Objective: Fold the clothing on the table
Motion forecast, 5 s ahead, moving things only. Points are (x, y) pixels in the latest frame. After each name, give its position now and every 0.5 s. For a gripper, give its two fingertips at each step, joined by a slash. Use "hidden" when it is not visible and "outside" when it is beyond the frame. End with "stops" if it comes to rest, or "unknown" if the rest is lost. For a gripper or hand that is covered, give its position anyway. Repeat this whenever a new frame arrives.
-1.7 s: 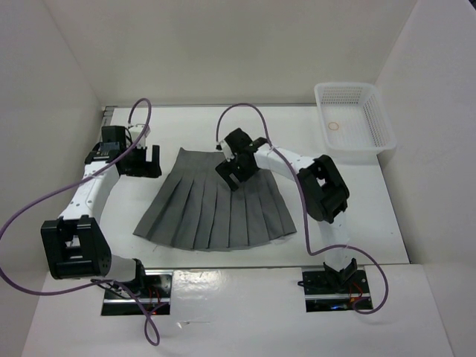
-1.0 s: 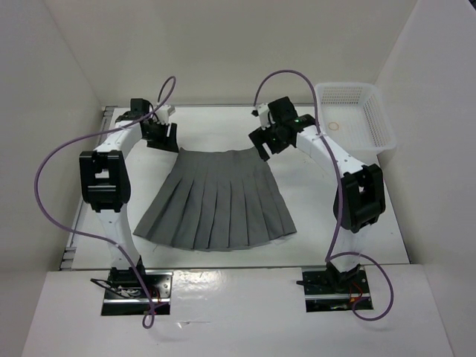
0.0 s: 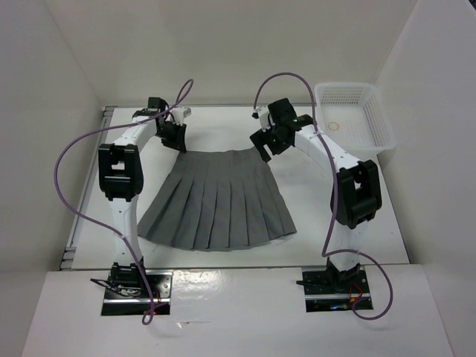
grey pleated skirt: (217, 204) (217, 204) (218, 206) (218, 206) (218, 206) (220, 200) (223, 191) (226, 182) (223, 175) (225, 191) (230, 207)
robot's left gripper: (183, 150)/(186, 151) (183, 152)/(183, 152) (182, 156)/(182, 156) (182, 156)/(182, 156) (181, 156)/(181, 156) (182, 157)/(182, 157) (184, 148)/(184, 148) (186, 136)/(186, 136) (179, 126)/(179, 126) (178, 155)/(178, 155) (166, 176)/(166, 176)
robot's right gripper: (263, 159)/(280, 147) (262, 145)/(277, 137) (261, 151)/(272, 146) (256, 152)/(266, 148) (253, 150)/(261, 147) (251, 152)/(255, 150) (255, 145)/(256, 145) (260, 126)/(261, 125) (263, 120)/(264, 120) (268, 144)/(268, 144) (276, 160)/(276, 160)

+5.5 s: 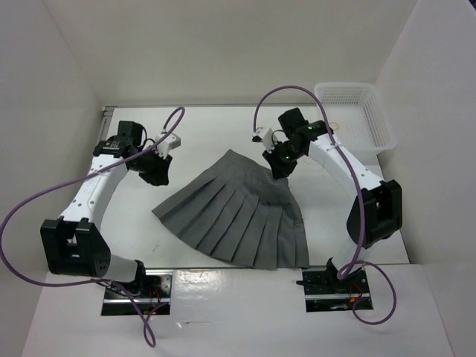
grey pleated skirt: (239, 215) (239, 215) (239, 215) (239, 215) (239, 215) (240, 217) (232, 207) (220, 194) (220, 192) (222, 188) (224, 178)
robot's left gripper: (165, 180)/(169, 183) (192, 153)/(204, 164) (214, 147)/(222, 156) (220, 151)/(228, 160) (223, 150)/(230, 159) (230, 161)/(232, 162) (220, 151)/(220, 151) (190, 138)/(190, 138) (189, 162)/(189, 162) (188, 157)/(188, 157) (188, 145)/(188, 145)
robot's right gripper: (275, 177)/(275, 177) (277, 179)/(277, 178) (283, 175)/(283, 175) (285, 175)/(285, 175) (284, 177)/(285, 177) (285, 177)/(285, 177) (284, 174)/(285, 174) (273, 152)/(273, 152) (271, 148)/(271, 148) (266, 132)/(266, 132) (265, 122)/(265, 122)

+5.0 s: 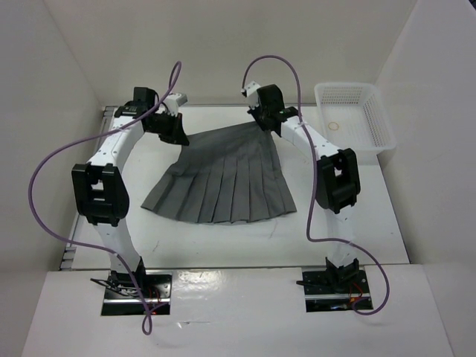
grey pleated skirt: (224, 178) (223, 172) (217, 186) (213, 205) (213, 211) (213, 213) (213, 213) (213, 213) (213, 213) (217, 202) (222, 188)
robot's left gripper: (188, 143)/(188, 143) (183, 134)/(183, 134) (177, 145)/(177, 145) (170, 168)/(172, 169) (165, 186)/(168, 190) (159, 184)/(169, 189) (144, 176)/(164, 181) (137, 177)/(159, 181) (132, 177)/(156, 181) (128, 177)/(152, 181) (128, 176)/(152, 179)
robot's right gripper: (265, 121)/(265, 120) (265, 116)/(265, 116) (266, 138)/(266, 138) (258, 185)/(259, 183) (257, 222)/(259, 210) (252, 224)/(257, 208) (241, 224)/(253, 209) (223, 204)/(238, 190) (223, 219)/(240, 205) (227, 211)/(245, 198) (233, 192)/(247, 176)

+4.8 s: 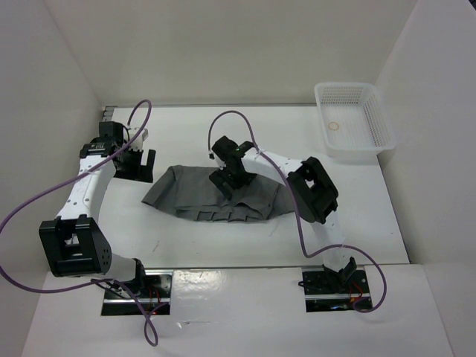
grey pleated skirt: (220, 193) (225, 180) (230, 177) stops
robot's left gripper: (128, 177)/(152, 180) (128, 176)/(152, 179) (138, 176)/(160, 179) (169, 164)/(183, 166) (173, 164)/(187, 167) (182, 165)/(190, 167) (186, 175)/(188, 175) (176, 180)/(176, 180) (172, 175)/(180, 175) (184, 171)/(191, 172) (190, 177)/(191, 177)
robot's right gripper: (230, 198)/(247, 184) (241, 180)/(251, 160) (238, 167)/(249, 147) (268, 165)/(283, 148) (279, 165)/(296, 151) (279, 165)/(296, 151) (278, 167)/(295, 153) (278, 171)/(294, 158) stops

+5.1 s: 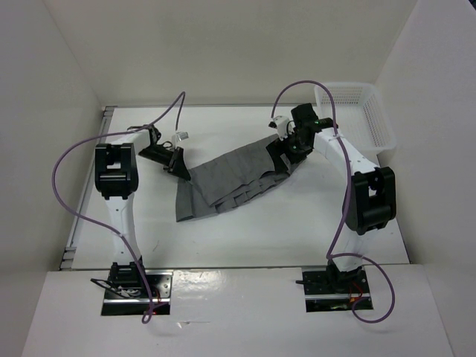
grey pleated skirt: (232, 179) (230, 181) (225, 184) (224, 184) (224, 184) (223, 185) stops
robot's left gripper: (190, 179)/(191, 179) (189, 182)/(189, 182) (181, 189)/(181, 189) stops
robot's right gripper: (277, 172)/(294, 159) (277, 172)/(293, 160) (282, 166)/(297, 159) (281, 151)/(293, 144) (278, 154)/(289, 149) (256, 165)/(265, 159) (258, 165)/(266, 160) (271, 160)/(279, 158) (269, 161)/(277, 159) (270, 165)/(270, 165) (270, 159)/(271, 159)

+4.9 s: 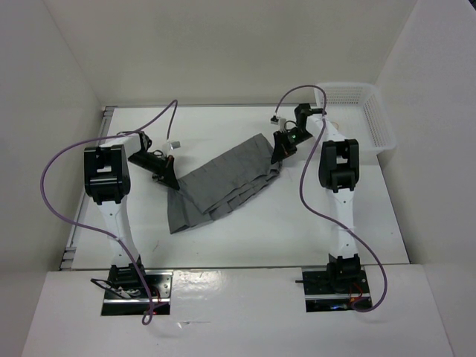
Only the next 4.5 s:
grey pleated skirt: (221, 184) (215, 181) (208, 188) (208, 190) (206, 192) stops
robot's left gripper: (179, 189)/(179, 189) (178, 183)/(178, 183) (178, 182)/(178, 182) (179, 185)/(179, 185) (181, 184)/(181, 184) (181, 184)/(181, 184) (181, 184)/(181, 184) (176, 183)/(180, 182) (121, 155)/(132, 155) (195, 168)/(199, 170)
robot's right gripper: (272, 163)/(272, 163) (253, 149)/(254, 149) (228, 160)/(229, 159) (215, 166)/(216, 165) (199, 173)/(200, 172) (192, 177)/(193, 176) (177, 196)/(183, 178) (185, 189)/(192, 171) (249, 153)/(263, 140) (269, 174)/(284, 160)

